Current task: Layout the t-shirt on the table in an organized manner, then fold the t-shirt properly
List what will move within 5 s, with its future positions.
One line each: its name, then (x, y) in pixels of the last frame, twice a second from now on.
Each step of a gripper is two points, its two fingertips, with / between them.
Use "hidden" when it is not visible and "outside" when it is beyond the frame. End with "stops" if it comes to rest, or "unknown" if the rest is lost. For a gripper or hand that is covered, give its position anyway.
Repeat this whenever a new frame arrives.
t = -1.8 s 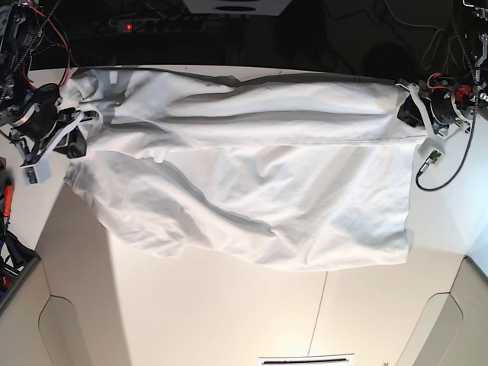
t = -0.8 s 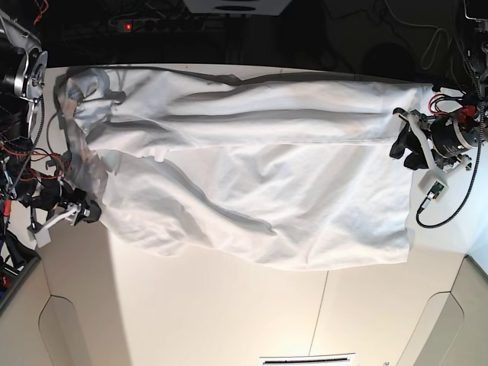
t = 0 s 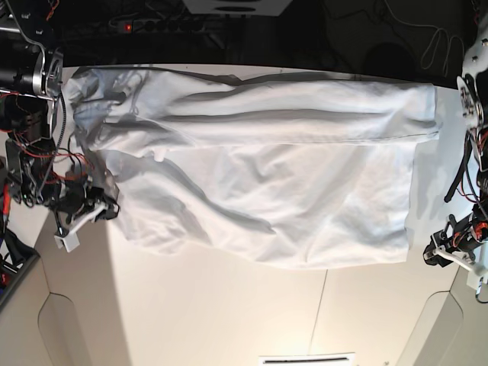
white t-shirt: (257, 162) (257, 162) (257, 162) (257, 162) (257, 162) (257, 162) (257, 164) (255, 165) (251, 160) (247, 151) (243, 146)
robot's left gripper: (443, 248)/(430, 254) (432, 214)/(421, 222) (413, 224)/(402, 232) (408, 228)/(397, 236) (415, 232)/(401, 239) (399, 234)/(385, 241) (395, 241)/(394, 241) (410, 234)/(409, 234) (425, 223)/(423, 224) (443, 207)/(443, 208) (443, 182)/(442, 182)
robot's right gripper: (114, 212)/(112, 212) (114, 213)/(112, 212) (114, 213)/(113, 212) (115, 213)/(113, 212) (115, 213)/(113, 212) (115, 213)/(113, 212) (115, 214)/(114, 213) (109, 235)/(108, 234) (99, 216)/(97, 215) (62, 206)/(60, 206) (62, 203)/(60, 203)

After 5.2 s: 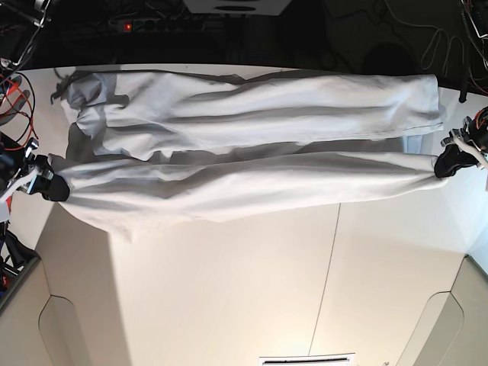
white t-shirt: (241, 143) (245, 125) (244, 113) (242, 110) (241, 109) (240, 109) (234, 113) (231, 120) (240, 116) (245, 111) (246, 109)
robot's left gripper: (443, 170)/(442, 170) (458, 158)/(457, 159) (444, 119)/(444, 120) (454, 131)/(446, 134) (477, 156)/(466, 159) (431, 151)/(419, 151) (421, 145)/(409, 145) (338, 112)/(329, 107) (354, 119)/(344, 115) (353, 120)/(343, 116) (354, 123)/(344, 119)
robot's right gripper: (62, 197)/(61, 197) (44, 167)/(42, 167) (56, 126)/(54, 125) (57, 134)/(45, 131) (45, 188)/(26, 186) (139, 214)/(123, 208) (156, 204)/(155, 204) (131, 237)/(130, 237) (151, 190)/(150, 190) (178, 125)/(177, 126) (178, 98)/(176, 99)

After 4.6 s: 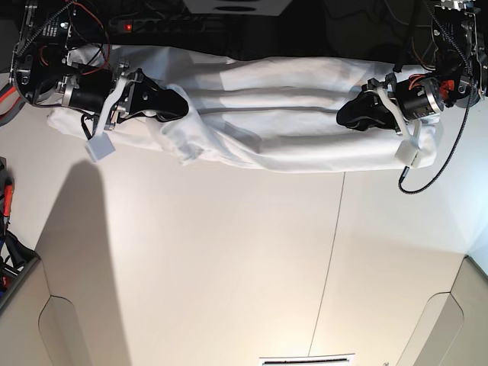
white t-shirt: (246, 110) (246, 109) (246, 109) (242, 112) (236, 120) (232, 124) (226, 124) (209, 129) (189, 133) (169, 136) (157, 142)
robot's left gripper: (353, 120)/(343, 116) (354, 123)/(344, 119) (402, 147)/(392, 146) (458, 142)/(442, 145) (448, 109)/(439, 117) (409, 117)/(399, 126) (386, 123)/(383, 126) (355, 149)/(353, 149) (257, 153)/(255, 151) (224, 162)/(221, 161) (167, 171)/(163, 169)
robot's right gripper: (179, 115)/(178, 115) (182, 96)/(171, 101) (180, 119)/(180, 120) (176, 93)/(176, 93) (151, 130)/(151, 130) (151, 132)/(150, 132) (151, 132)/(150, 132) (152, 134)/(152, 134) (164, 153)/(163, 153) (114, 151)/(113, 151) (118, 129)/(118, 129)

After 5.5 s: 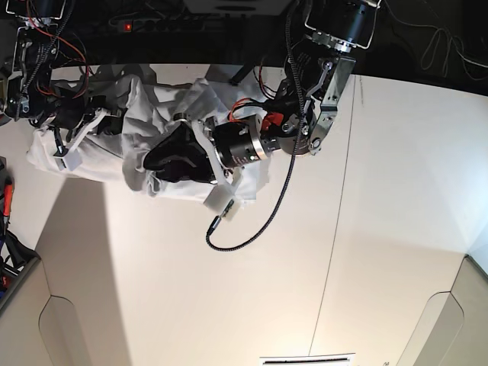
white t-shirt: (157, 138) (159, 131) (160, 134) (179, 144) (208, 156) (209, 156) (209, 156) (216, 160) (225, 164) stops
robot's left gripper: (166, 169)/(152, 159) (155, 166)/(148, 160) (187, 165)/(187, 164) (223, 173)/(223, 173) (249, 177)/(249, 177) (249, 176)/(249, 175) (249, 176)/(249, 175) (230, 174)/(229, 173) (211, 182)/(210, 182) (267, 216)/(258, 213) (281, 163)/(273, 160)
robot's right gripper: (120, 131)/(120, 131) (122, 132)/(122, 132) (127, 147)/(126, 147) (77, 167)/(77, 167) (81, 166)/(67, 157) (112, 182)/(99, 172) (111, 176)/(109, 175) (161, 225)/(159, 225) (232, 203)/(230, 204) (203, 203)/(201, 204) (206, 205)/(204, 205)

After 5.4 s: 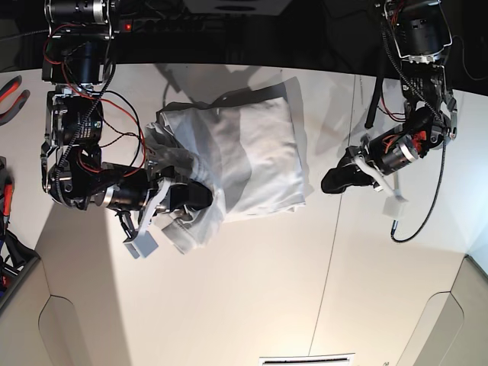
white t-shirt: (229, 164) (233, 164) (237, 165) (237, 165) (237, 165) (239, 166) stops
robot's left gripper: (326, 182)/(325, 182) (297, 143)/(297, 142) (294, 143)/(294, 143) stops
robot's right gripper: (204, 203)/(202, 204) (239, 191)/(236, 192) (274, 182)/(260, 188) (315, 193)/(301, 201) (311, 181)/(298, 190) (319, 179)/(310, 188) (244, 262)/(244, 262) (160, 249)/(160, 249) (208, 208)/(208, 208) (238, 191)/(237, 191) (263, 163)/(263, 164)

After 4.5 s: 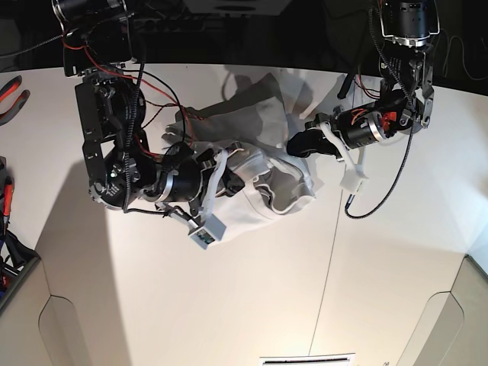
robot's left gripper: (294, 146)/(294, 146) (294, 146)/(294, 146) (321, 188)/(320, 188) (332, 228)/(332, 228) (300, 237)/(300, 237) (220, 199)/(219, 199) (255, 185)/(255, 184) (237, 196)/(237, 196) (231, 177)/(230, 177) (246, 138)/(245, 138) (250, 142)/(249, 142)
robot's right gripper: (238, 191)/(237, 191) (263, 163)/(263, 164) (258, 161)/(258, 161) (266, 179)/(266, 179) (222, 239)/(222, 239) (188, 207)/(188, 207) (211, 162)/(211, 162) (213, 170)/(213, 170) (214, 238)/(214, 238) (230, 219)/(230, 219) (227, 219)/(227, 219)

